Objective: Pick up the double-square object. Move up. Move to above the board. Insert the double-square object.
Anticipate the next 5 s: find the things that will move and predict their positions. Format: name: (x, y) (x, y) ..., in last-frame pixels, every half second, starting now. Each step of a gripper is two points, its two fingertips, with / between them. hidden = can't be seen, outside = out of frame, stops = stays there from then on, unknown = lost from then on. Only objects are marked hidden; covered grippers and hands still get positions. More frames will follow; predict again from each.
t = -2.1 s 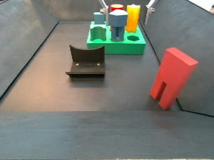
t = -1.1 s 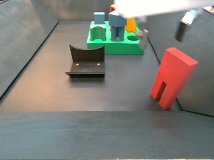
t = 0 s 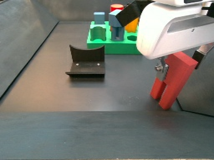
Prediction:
red two-pronged block: (173, 77) (175, 78) (177, 79) (178, 75) (184, 62) (199, 49) (210, 36) (202, 18) (172, 3) (150, 1) (135, 1)
gripper: (162, 77)/(191, 68) (170, 74)/(183, 70) (174, 76)/(187, 71) (173, 73)/(186, 69) (180, 57)/(194, 54) (200, 41)/outside outside outside outside outside outside

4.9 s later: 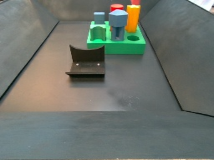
red two-pronged block: (135, 1) hidden hidden hidden hidden hidden (98, 1) (99, 2) (100, 4) (100, 6) (100, 9)
gripper: outside outside outside outside outside outside outside outside outside outside/(93, 2) (93, 1)/(92, 3)

